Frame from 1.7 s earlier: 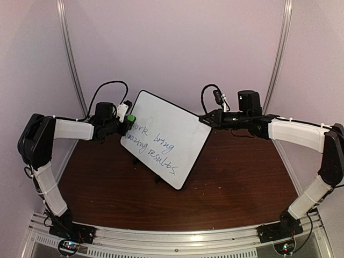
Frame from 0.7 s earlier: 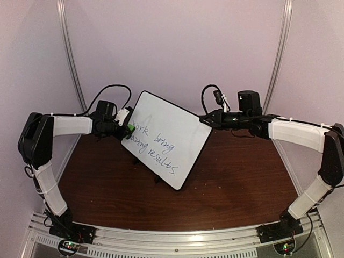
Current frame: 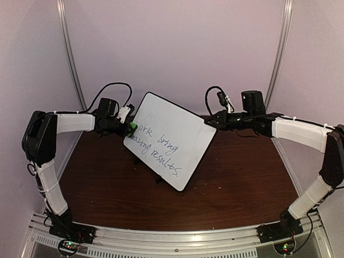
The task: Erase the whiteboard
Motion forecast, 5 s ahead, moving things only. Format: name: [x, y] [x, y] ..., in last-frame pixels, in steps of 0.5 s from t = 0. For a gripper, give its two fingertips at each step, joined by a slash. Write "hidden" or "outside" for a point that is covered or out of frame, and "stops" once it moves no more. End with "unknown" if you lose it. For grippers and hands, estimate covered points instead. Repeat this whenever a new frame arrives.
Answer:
green eraser: [132, 130] [132, 127] [132, 125] [133, 123] [135, 120] [135, 120] [134, 128] [134, 127] [134, 131] [134, 134] [137, 130]
robot's left gripper: [130, 129]/[133, 131] [132, 123]/[135, 124] [128, 132]/[131, 134] [130, 123]/[134, 124] [127, 139]/[130, 141] [133, 120]/[137, 121] [133, 128]/[136, 129] [132, 126]/[135, 128] [131, 138]/[134, 139] [135, 125]/[138, 126] [133, 135]/[136, 137]

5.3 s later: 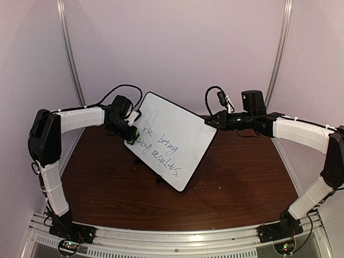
green eraser: [133, 138] [135, 123] [132, 126] [137, 128] [141, 128] [147, 116] [146, 115] [140, 131] [141, 135] [143, 132] [142, 131]
robot's left gripper: [132, 136]/[135, 138] [133, 122]/[136, 124] [129, 130]/[132, 131] [138, 122]/[141, 123] [138, 133]/[141, 134] [149, 106]/[152, 107] [143, 116]/[147, 117] [139, 129]/[142, 131] [137, 138]/[140, 140] [141, 132]/[144, 133] [137, 140]/[140, 141]

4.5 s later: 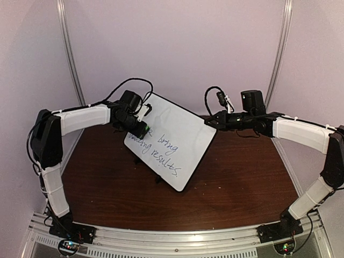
green eraser: [144, 132] [142, 131] [141, 130] [141, 138] [145, 131] [147, 130] [146, 135] [148, 133] [149, 132] [147, 136] [147, 140]
robot's left gripper: [141, 131]/[145, 133] [137, 140]/[140, 142] [140, 129]/[143, 131] [138, 140]/[141, 142] [145, 127]/[148, 128] [143, 137]/[146, 139] [146, 132]/[149, 133] [145, 135]/[148, 137] [149, 126]/[152, 127] [145, 138]/[148, 140] [148, 134]/[151, 135]

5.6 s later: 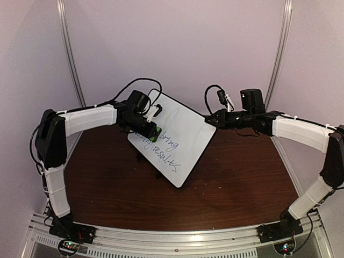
green eraser: [155, 134] [156, 142] [157, 143] [160, 138] [163, 130] [157, 144] [163, 136] [160, 148] [164, 141] [163, 147] [168, 141]
robot's left gripper: [154, 133]/[157, 135] [155, 142]/[158, 144] [156, 142]/[159, 144] [158, 136]/[161, 138] [161, 129]/[164, 131] [155, 144]/[158, 146] [161, 135]/[164, 137] [158, 148]/[161, 150] [164, 137]/[167, 139] [161, 149]/[164, 151] [166, 139]/[169, 141]

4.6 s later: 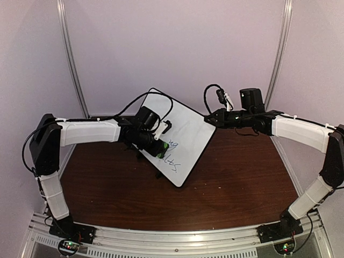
green eraser: [162, 150] [168, 141] [168, 150] [169, 149] [172, 142] [174, 141] [171, 149] [171, 145] [167, 155] [157, 146] [146, 140]
robot's left gripper: [161, 149]/[164, 151] [166, 140]/[169, 142] [166, 151]/[169, 154] [166, 147]/[169, 149] [172, 134]/[175, 136] [171, 146]/[174, 148] [169, 147]/[171, 149] [171, 139]/[174, 141] [163, 157]/[166, 160] [155, 143]/[158, 145] [144, 138]/[147, 139]

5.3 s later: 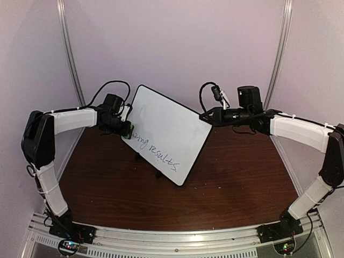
green eraser: [128, 131] [123, 135] [122, 126] [120, 137] [119, 139] [122, 134] [121, 138] [125, 130] [125, 134] [126, 132] [123, 134]
robot's left gripper: [127, 131]/[130, 132] [121, 135]/[124, 136] [119, 126]/[122, 127] [119, 138]/[122, 139] [119, 137]/[122, 139] [121, 137]/[124, 139] [121, 138]/[124, 139] [124, 132]/[127, 133] [122, 140]/[125, 141] [125, 131]/[128, 132] [121, 134]/[124, 134]

